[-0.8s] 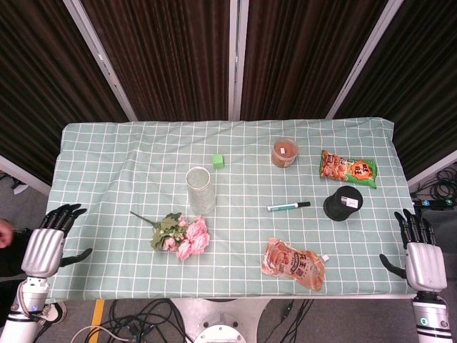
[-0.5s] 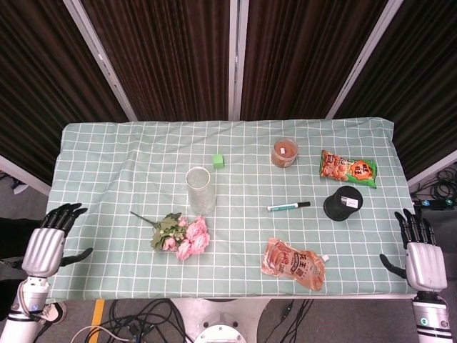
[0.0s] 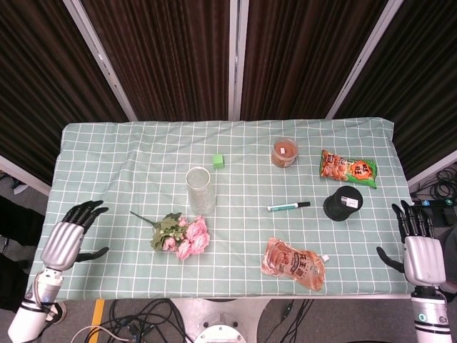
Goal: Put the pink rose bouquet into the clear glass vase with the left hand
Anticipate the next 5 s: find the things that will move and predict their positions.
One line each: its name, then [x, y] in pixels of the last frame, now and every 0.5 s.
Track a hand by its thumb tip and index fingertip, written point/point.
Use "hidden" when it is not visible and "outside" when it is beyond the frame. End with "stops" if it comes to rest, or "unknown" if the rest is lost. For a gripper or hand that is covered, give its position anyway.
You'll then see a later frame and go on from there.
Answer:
pink rose bouquet: [179, 235] [179, 235] [180, 235] [181, 236] [181, 236] [175, 242] [163, 240] [127, 207] [98, 165] [80, 137] [106, 127]
left robot hand: [108, 249]/[108, 209] [146, 253]/[156, 214] [175, 256]/[193, 217] [184, 254]/[204, 217] [183, 255]/[201, 219] [179, 255]/[196, 225] [168, 248]/[183, 222] [134, 216]/[144, 187] [97, 186]/[92, 145] [82, 157]/[54, 114] [110, 138]/[77, 103]
right robot hand: [378, 248]/[393, 204] [381, 249]/[396, 206] [384, 250]/[400, 207] [388, 251]/[406, 208] stops

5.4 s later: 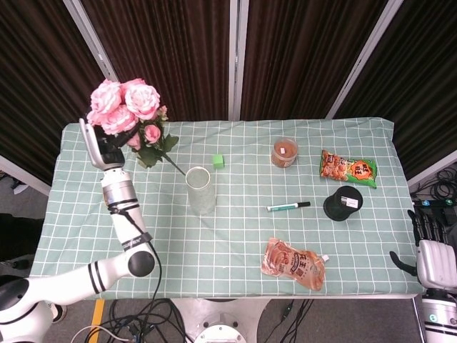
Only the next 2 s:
pink rose bouquet: [134, 122] [161, 132] [193, 153] [200, 157] [201, 158]
left robot hand: [139, 125]/[107, 98] [168, 138]/[140, 104] [199, 161]/[181, 116] [183, 154]/[152, 104] [130, 172]/[95, 126]

